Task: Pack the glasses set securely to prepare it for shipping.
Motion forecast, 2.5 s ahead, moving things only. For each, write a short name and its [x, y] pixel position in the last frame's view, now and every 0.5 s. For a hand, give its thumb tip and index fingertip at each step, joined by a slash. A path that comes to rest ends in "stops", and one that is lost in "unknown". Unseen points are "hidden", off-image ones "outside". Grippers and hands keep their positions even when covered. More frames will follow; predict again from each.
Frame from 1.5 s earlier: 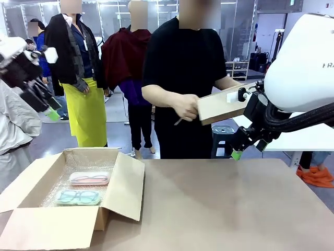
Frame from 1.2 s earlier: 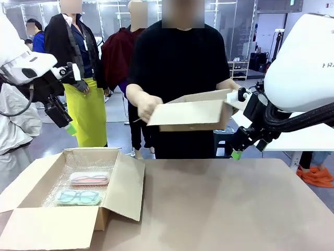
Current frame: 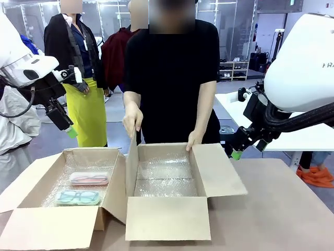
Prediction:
hand on the left: [138, 130]/[131, 138] [135, 131]/[124, 135] [122, 129]/[111, 133] [175, 145]/[169, 150] [206, 140]/[200, 147] [221, 134]/[215, 141]
hand on the right: [187, 150]/[195, 152] [190, 145]/[198, 152] [212, 142]/[208, 150] [221, 137]/[218, 141] outside outside

